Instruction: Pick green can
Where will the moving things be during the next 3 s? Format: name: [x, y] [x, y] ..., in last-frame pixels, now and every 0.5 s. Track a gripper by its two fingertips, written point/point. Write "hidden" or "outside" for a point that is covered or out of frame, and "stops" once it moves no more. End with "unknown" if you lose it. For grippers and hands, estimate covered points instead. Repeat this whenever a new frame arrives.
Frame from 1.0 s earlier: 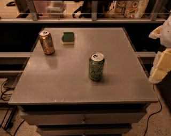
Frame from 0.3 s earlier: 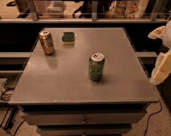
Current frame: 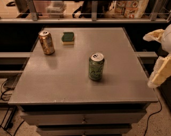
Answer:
green soda can: [96, 67] [96, 67] [96, 67] [96, 67] [96, 67] [98, 67] [104, 64]
robot gripper: [144, 39]/[150, 86] [131, 40]/[136, 87] [117, 42]/[122, 86] [105, 45]/[109, 84] [94, 50]/[96, 81] [94, 54]/[95, 71] [100, 52]/[101, 67]

